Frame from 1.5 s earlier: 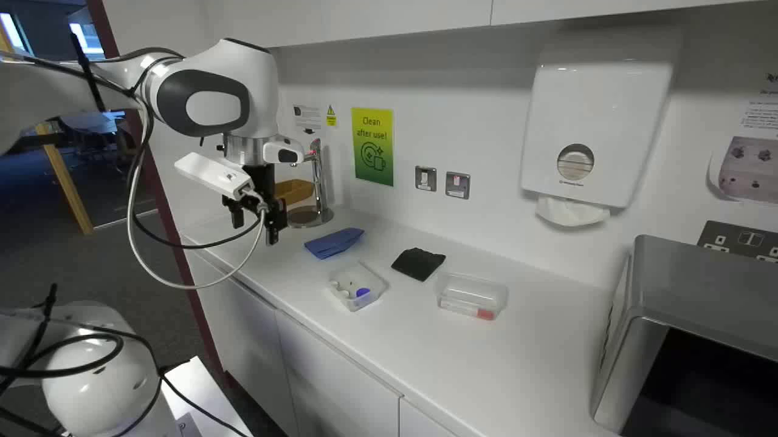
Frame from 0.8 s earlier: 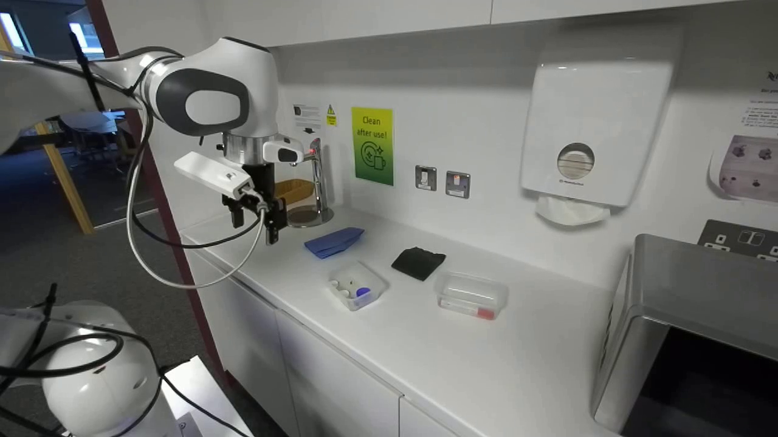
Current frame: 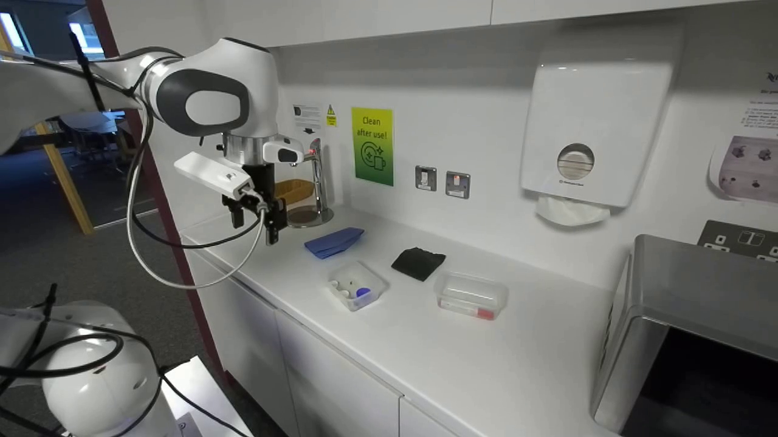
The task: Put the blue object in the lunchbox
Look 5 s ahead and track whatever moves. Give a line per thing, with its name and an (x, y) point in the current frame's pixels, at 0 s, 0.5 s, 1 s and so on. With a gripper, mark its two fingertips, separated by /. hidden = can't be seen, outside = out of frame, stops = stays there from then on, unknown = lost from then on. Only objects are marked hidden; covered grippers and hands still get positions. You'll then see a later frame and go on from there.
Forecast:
gripper: (274, 244)/(243, 229) (274, 245)/(243, 229) (324, 243)/(297, 222) (346, 227)/(320, 206) (346, 226)/(320, 204) (346, 226)/(320, 205) (348, 245)/(325, 223) (349, 251)/(327, 230) stops

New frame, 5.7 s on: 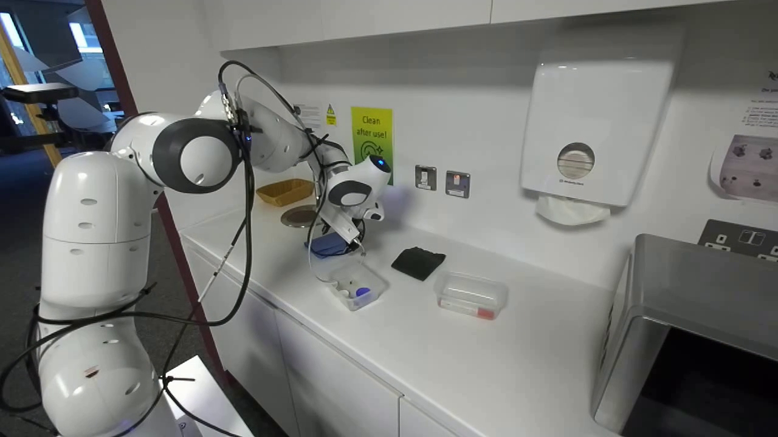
blue cloth: (333, 243) (333, 243) (333, 243) (333, 243) (333, 243) (333, 243) (332, 242) (332, 241) (331, 238) (322, 234) (307, 234)
gripper: (344, 253)/(325, 236) (341, 255)/(322, 238) (341, 255)/(322, 238) (340, 256)/(322, 238) (338, 259)/(320, 242) (341, 254)/(323, 239) (338, 254)/(328, 245) (334, 250)/(332, 249) (334, 243)/(333, 242) (324, 233)/(323, 232) (305, 237)/(304, 236)

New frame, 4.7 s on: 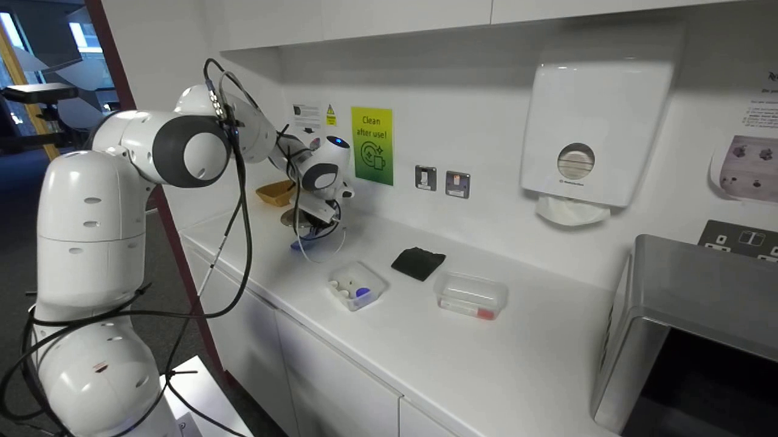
blue cloth: (314, 234) (301, 234) (288, 230) (284, 236) (293, 244) (312, 245) (338, 251) (354, 251) (355, 246) (353, 244) (346, 250)
gripper: (315, 235)/(314, 235) (299, 233)/(298, 232) (288, 224)/(287, 224) (283, 232)/(282, 231) (290, 239)/(289, 238) (318, 232)/(317, 232) (348, 242)/(347, 242) (367, 241)/(366, 241) (369, 235)/(368, 235) (362, 234)/(361, 234) (355, 237)/(354, 237)

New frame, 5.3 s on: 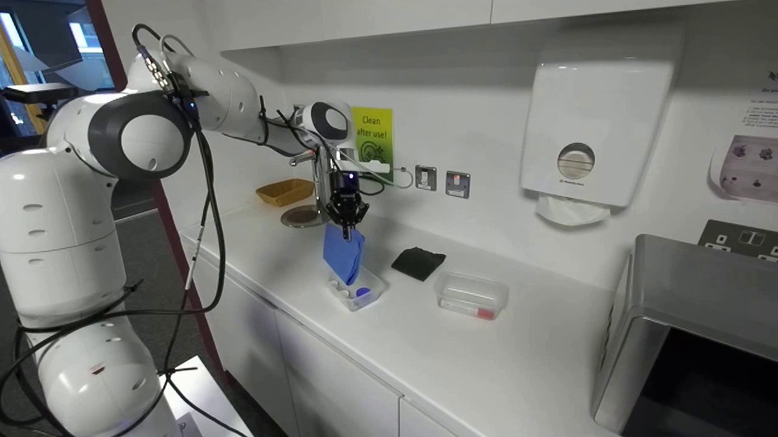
blue cloth: (343, 252) (349, 265) (351, 267) (352, 271) stops
gripper: (352, 242)/(351, 242) (359, 254)/(358, 254) (361, 256)/(360, 257) (361, 261)/(360, 261) (363, 263)/(362, 263) (366, 259)/(365, 259) (365, 259)/(364, 259) (365, 263)/(363, 263) (375, 256)/(356, 257) (371, 243)/(342, 243) (342, 221)/(313, 217)

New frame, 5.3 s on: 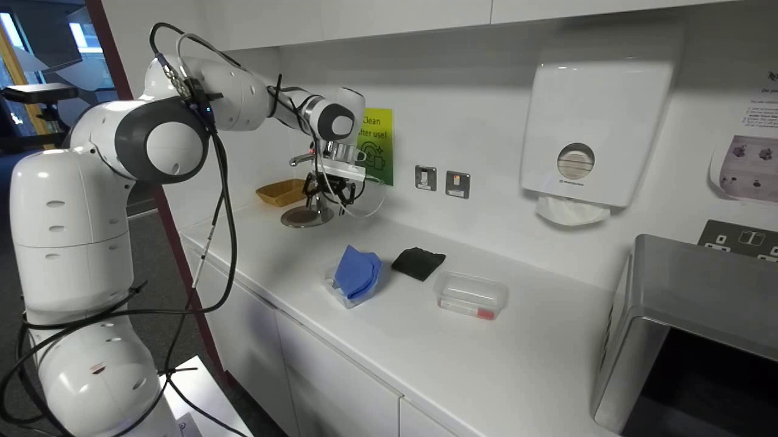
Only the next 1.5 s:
gripper: (340, 216)/(311, 210) (344, 219)/(318, 209) (348, 217)/(325, 208) (341, 225)/(322, 222)

